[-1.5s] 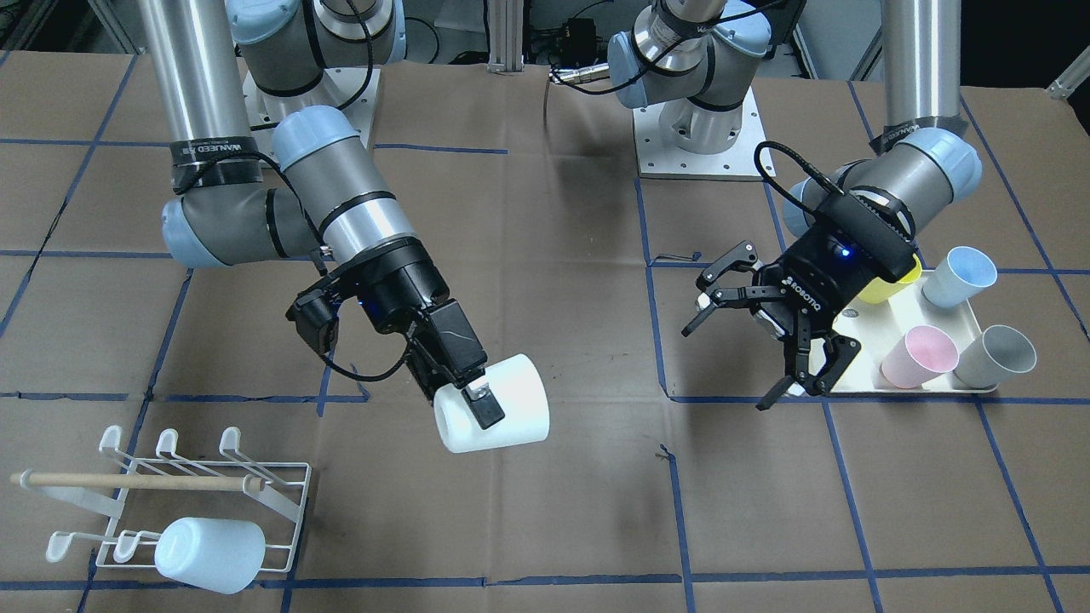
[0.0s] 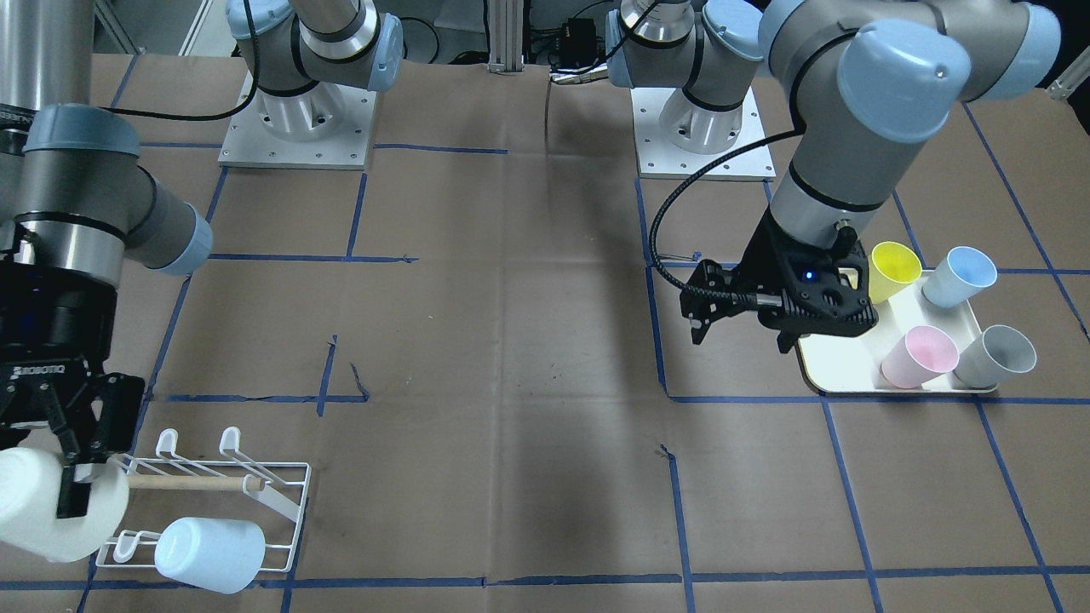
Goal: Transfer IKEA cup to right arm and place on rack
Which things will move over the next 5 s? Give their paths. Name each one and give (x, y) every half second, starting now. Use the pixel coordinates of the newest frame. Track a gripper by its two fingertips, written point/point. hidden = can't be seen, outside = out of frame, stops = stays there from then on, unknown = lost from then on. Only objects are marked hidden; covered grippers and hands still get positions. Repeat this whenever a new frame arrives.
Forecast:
cream white cup: (54, 502) (44, 519) (34, 536) (41, 541) (57, 541) (73, 541) stops
robot's left gripper: (785, 292)/(706, 285) (801, 250)/(719, 244) (804, 253)/(721, 248) (807, 270)/(723, 265) (807, 270)/(724, 266) (805, 270)/(722, 266) (803, 270)/(720, 266) (803, 270)/(720, 266) (797, 272)/(714, 266) (782, 272)/(698, 262) (787, 272)/(703, 260)
robot's right gripper: (14, 532)/outside outside (13, 561)/outside (41, 555)/outside (58, 547)/outside (50, 545)/outside (70, 509)/outside (163, 407)/(63, 418) (298, 289)/(209, 297) (343, 196)/(259, 198) (340, 184)/(255, 184)

